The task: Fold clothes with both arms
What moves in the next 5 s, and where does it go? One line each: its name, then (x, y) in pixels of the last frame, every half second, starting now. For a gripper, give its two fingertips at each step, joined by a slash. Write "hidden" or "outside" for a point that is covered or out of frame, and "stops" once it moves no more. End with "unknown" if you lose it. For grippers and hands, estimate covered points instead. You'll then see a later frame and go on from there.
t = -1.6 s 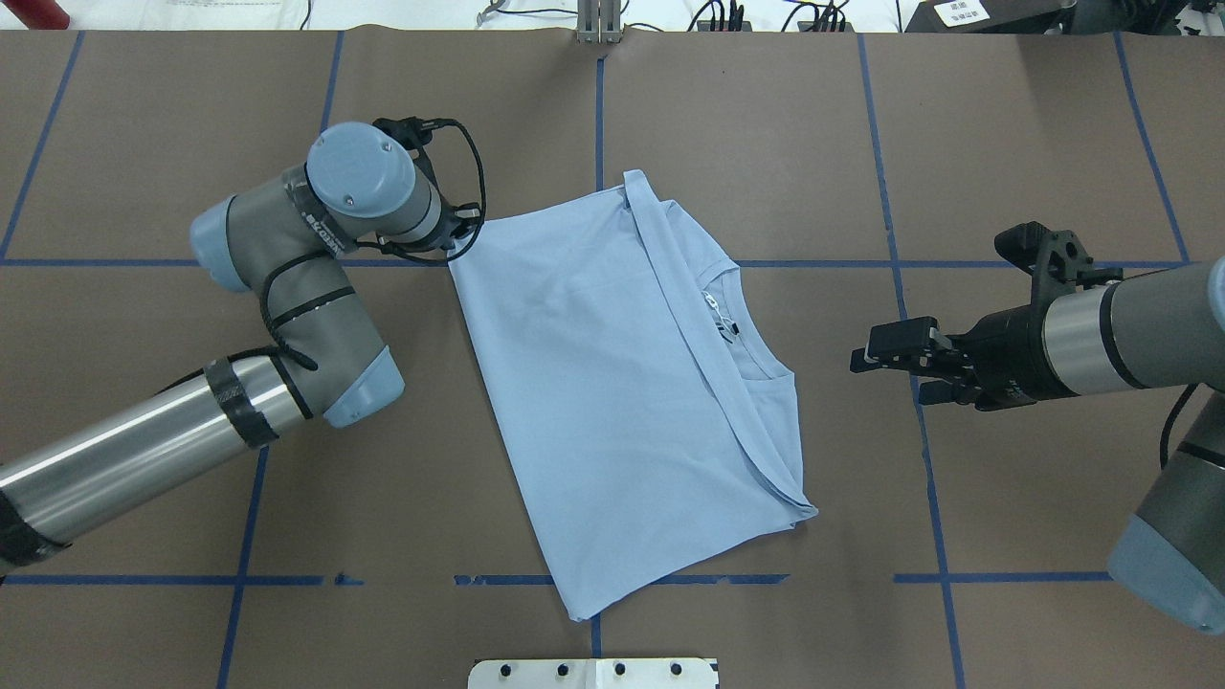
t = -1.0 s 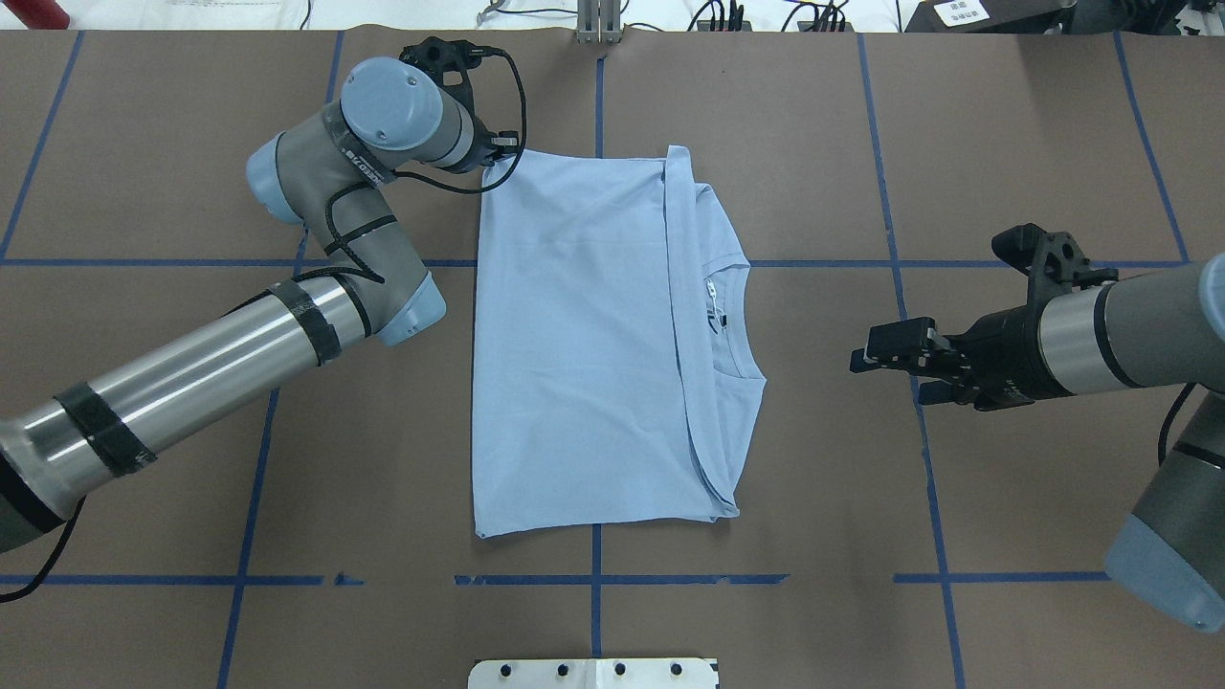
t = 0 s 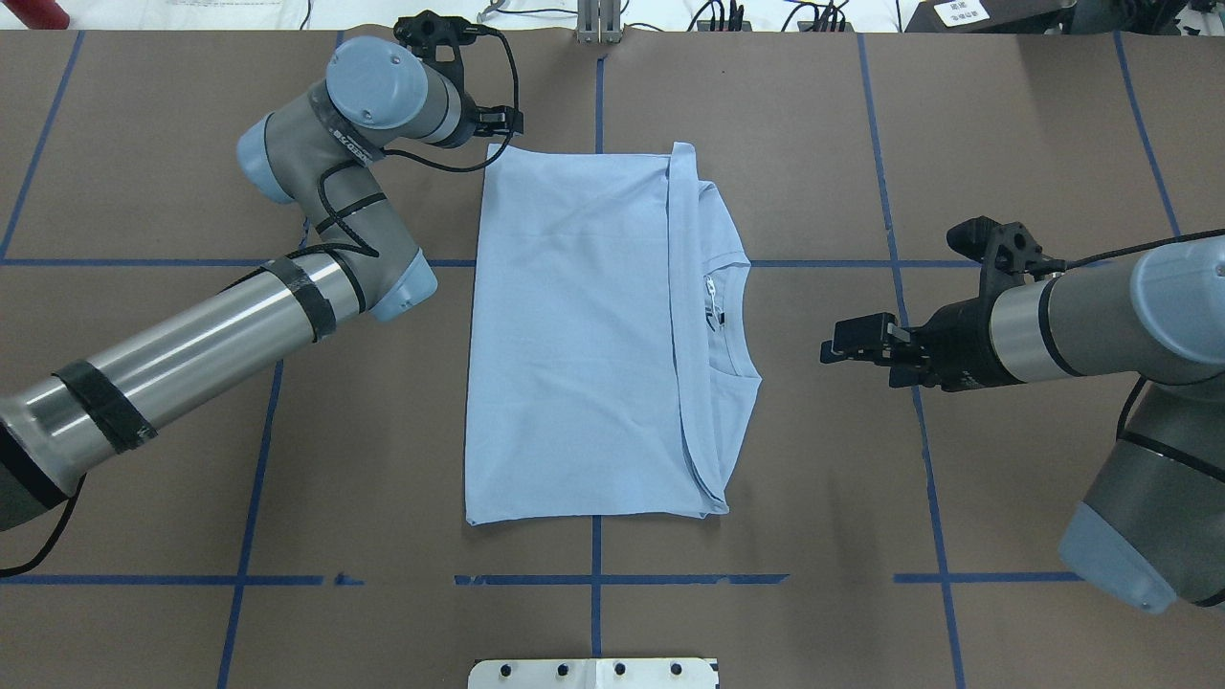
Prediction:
light blue T-shirt: (603, 335) (603, 335) (603, 335) (603, 335) (603, 335) (603, 335) (603, 335) (603, 335) (604, 335) (605, 335) (623, 350)
robot's left gripper: (450, 130)/(506, 131) (413, 147)/(476, 151) (370, 170)/(435, 177) (356, 177)/(422, 184) stops
robot's right gripper: (823, 355)/(886, 377) (766, 375)/(837, 378) (681, 424)/(753, 407) (661, 483)/(726, 447) (672, 490)/(718, 459) (683, 487)/(719, 461) (690, 487)/(717, 467) (698, 485)/(709, 476) (702, 477)/(703, 476) (725, 455)/(726, 454) (779, 492)/(781, 491)

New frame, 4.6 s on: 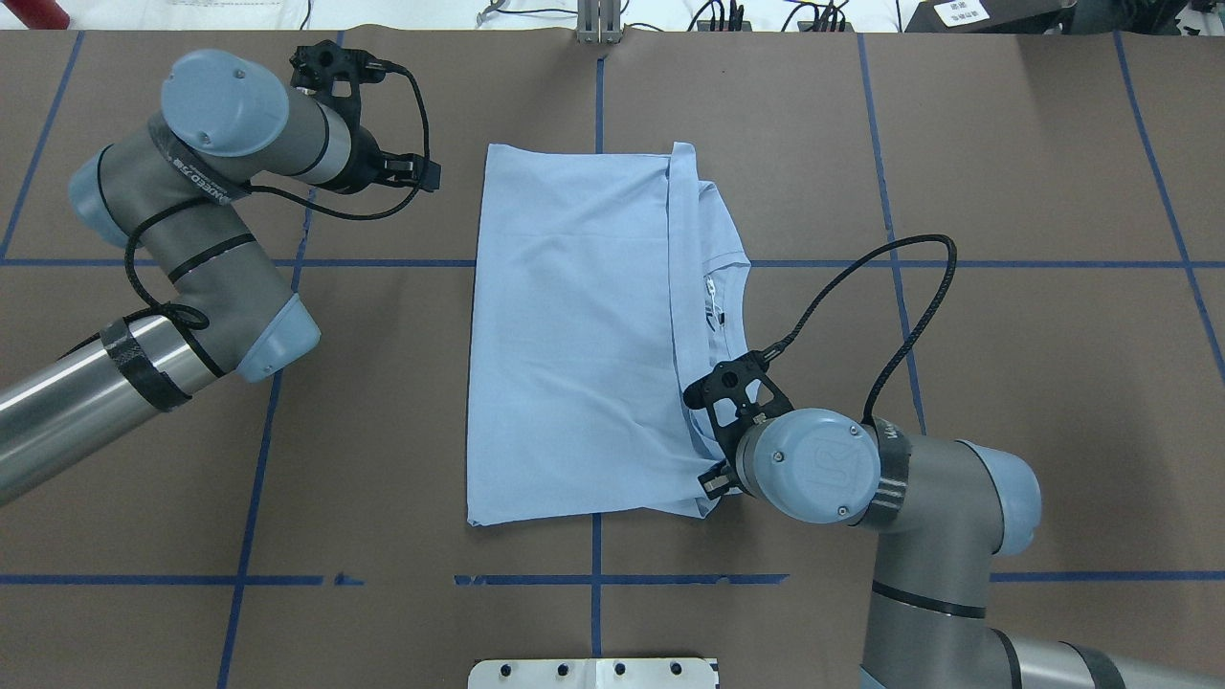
light blue T-shirt: (605, 335) (631, 356) stops
robot's left gripper: (364, 177)/(430, 184) (363, 178)/(429, 185) (370, 176)/(436, 183) (381, 192)/(446, 193) (411, 297)/(475, 271) (460, 463)/(525, 422) (472, 541)/(536, 502) (484, 553)/(541, 519) (501, 546)/(536, 525) stops
robot's right gripper: (739, 458)/(740, 458) (789, 498)/(793, 497) (771, 444)/(827, 431) (738, 388)/(815, 374) (723, 400)/(802, 396) (716, 397)/(796, 400) (716, 394)/(796, 398) (717, 392)/(797, 396) stops

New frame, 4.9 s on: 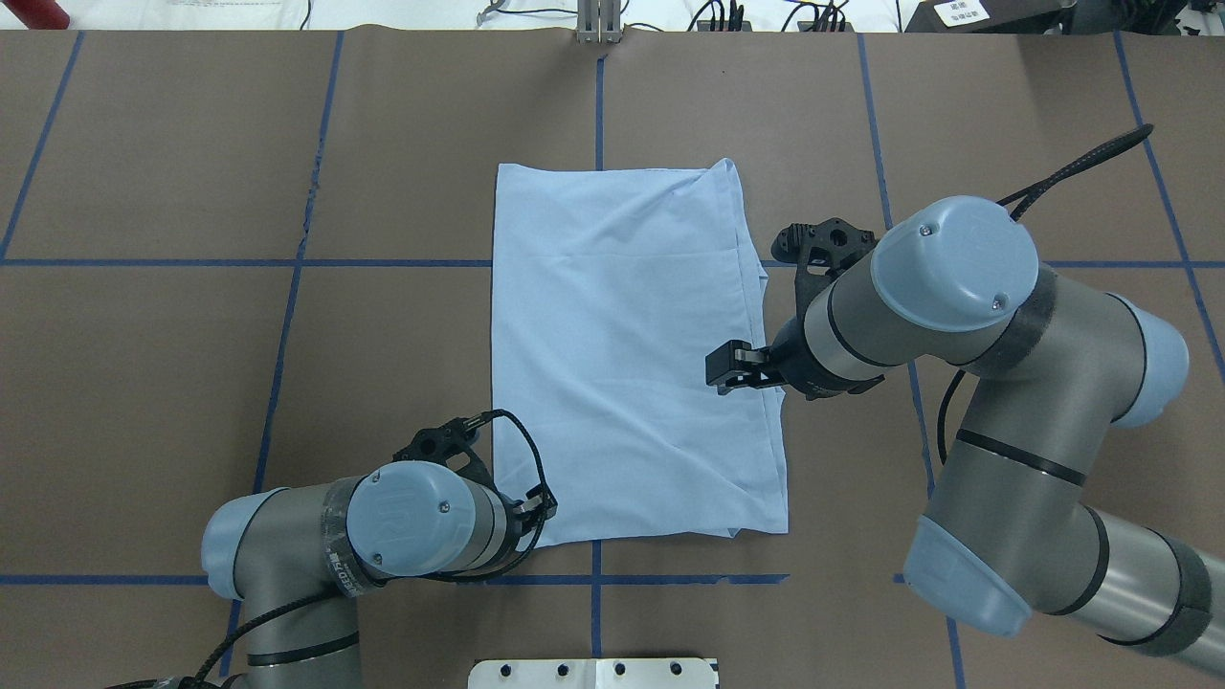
robot's left gripper: (497, 543)/(537, 520) (514, 536)/(528, 527) (522, 533)/(525, 532) (528, 535)/(530, 534) (531, 535)/(534, 533) stops
robot's right gripper: (723, 387)/(803, 391) (725, 384)/(805, 389) (726, 389)/(806, 395) (702, 438)/(779, 466) (698, 494)/(768, 529) (709, 502)/(778, 538) (714, 505)/(782, 540) (716, 508)/(774, 538) (727, 516)/(761, 533) (733, 519)/(754, 530) (716, 508)/(780, 541)

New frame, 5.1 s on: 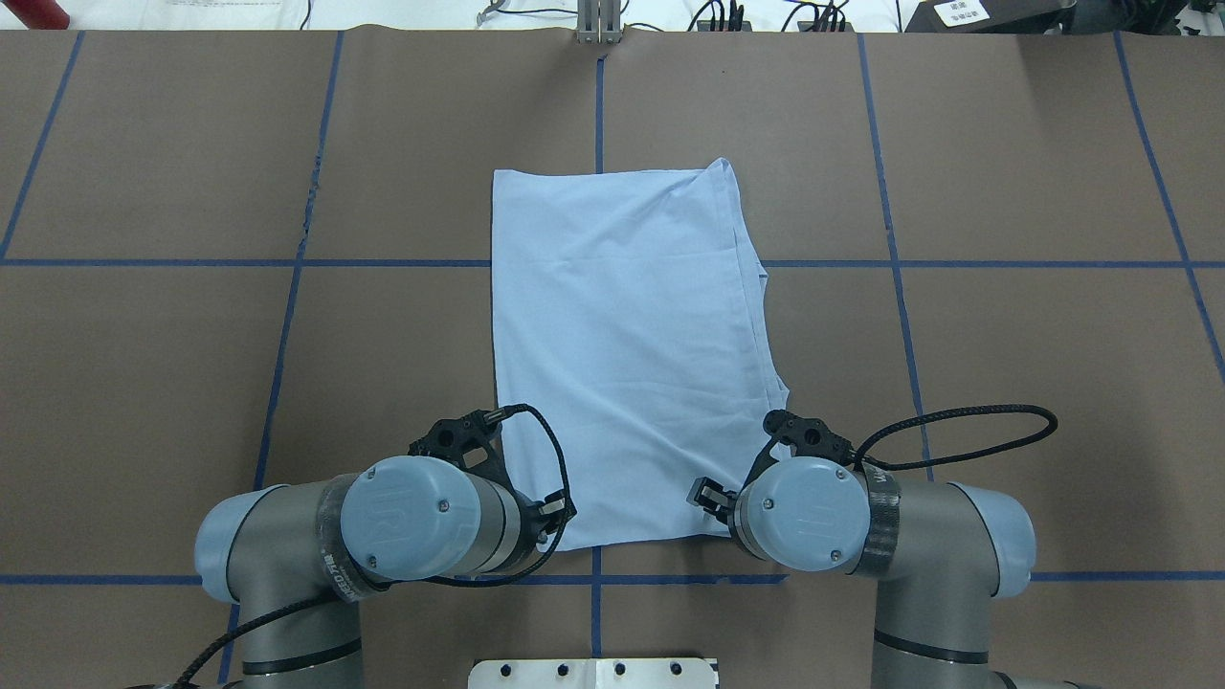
light blue T-shirt: (634, 358) (634, 358) (634, 358) (635, 359) (635, 361) (635, 365) (634, 369) (630, 399) (627, 432) (632, 410) (636, 387)
robot's left gripper: (538, 533)/(541, 531) (539, 533)/(541, 532) (539, 533)/(542, 531) (538, 532)/(541, 530) (538, 531)/(541, 529) (537, 532)/(541, 530) (532, 533)/(535, 532) (504, 551)/(507, 550) (494, 610)/(497, 609) (504, 577)/(508, 576) (509, 437)/(512, 435)
robot's right gripper: (716, 508)/(782, 541) (718, 507)/(786, 542) (720, 508)/(788, 542) (727, 513)/(778, 539) (731, 518)/(768, 537) (742, 523)/(746, 525) (732, 517)/(736, 519) (715, 540)/(718, 542) (696, 609)/(701, 611) (711, 541)/(714, 543) (713, 427)/(717, 429)

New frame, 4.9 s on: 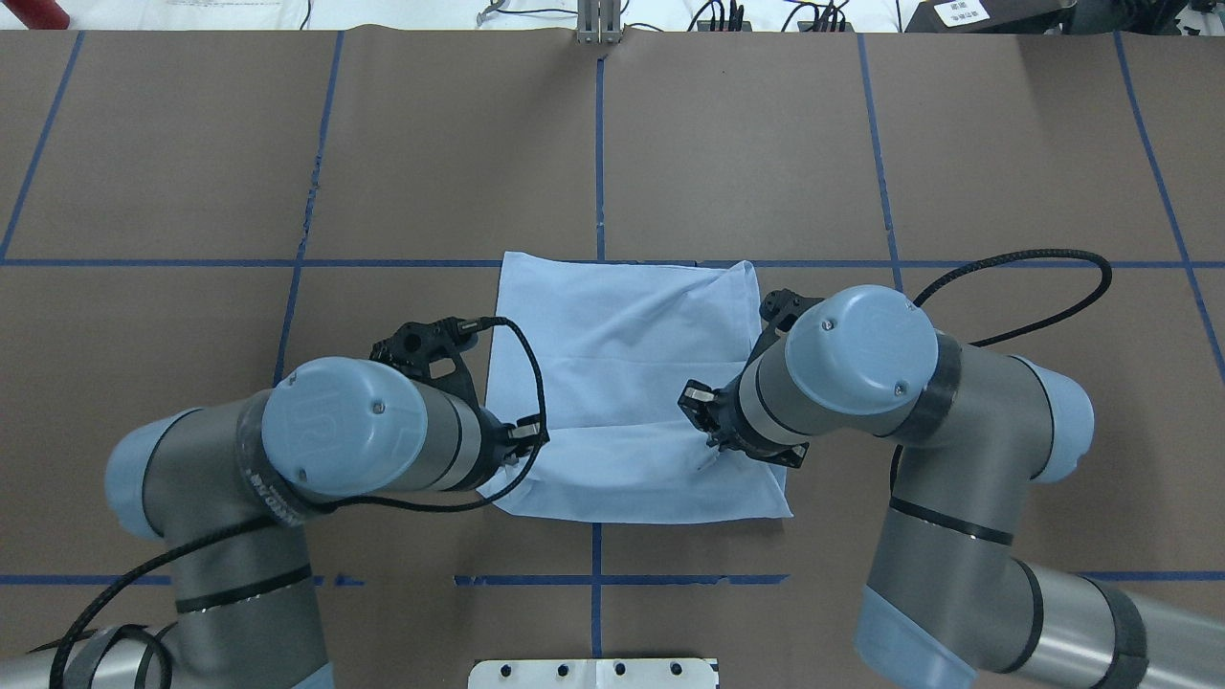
light blue T-shirt: (636, 390) (636, 378) (636, 364) (638, 355) stops
robot's left gripper: (509, 455)/(512, 454) (514, 386)/(517, 385) (524, 326)/(527, 325) (493, 242)/(517, 235) (463, 226)/(527, 209) (440, 230)/(505, 213) (432, 231)/(499, 214) (437, 230)/(503, 213) (441, 228)/(508, 211) (364, 204)/(434, 197) (136, 127)/(215, 144)
robot's right gripper: (714, 442)/(718, 444) (707, 380)/(711, 382) (706, 327)/(709, 329) (717, 225)/(742, 239) (716, 184)/(777, 215) (703, 242)/(765, 265) (703, 280)/(768, 294) (728, 273)/(795, 280) (758, 245)/(826, 248) (848, 164)/(920, 164) (1056, 142)/(1131, 136)

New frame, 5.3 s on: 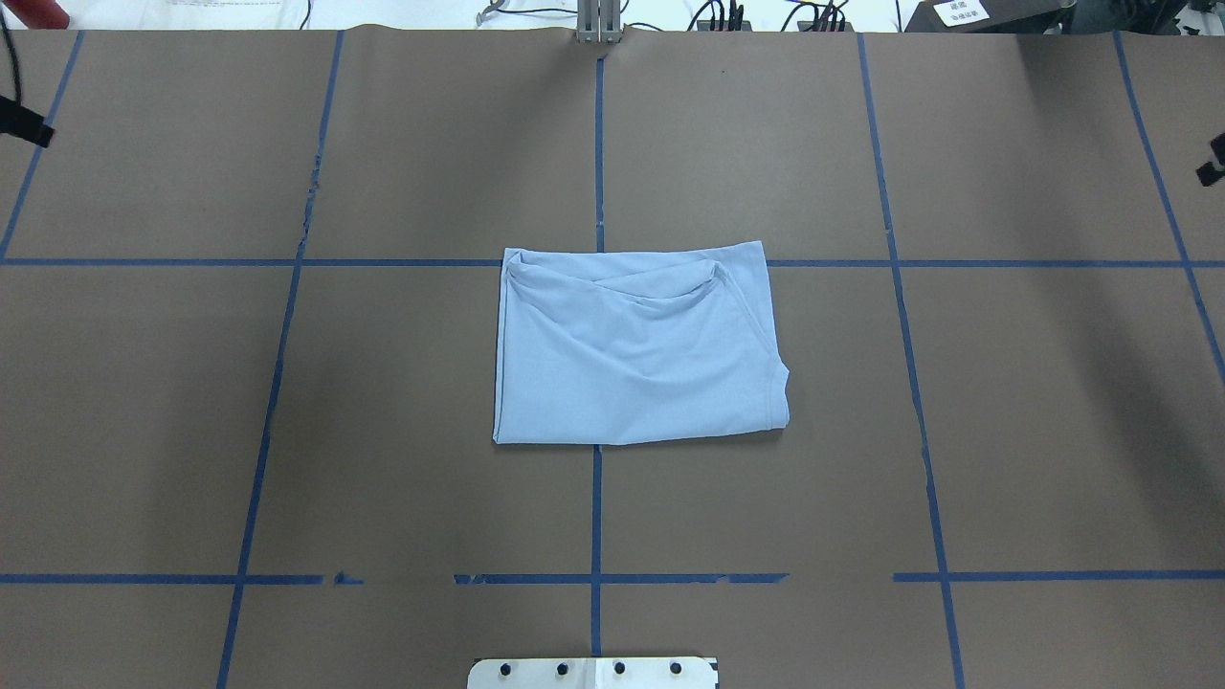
robot's left gripper: outside/(42, 139) outside outside outside outside outside outside outside stops
robot's right gripper: (1203, 182)/outside outside outside stops

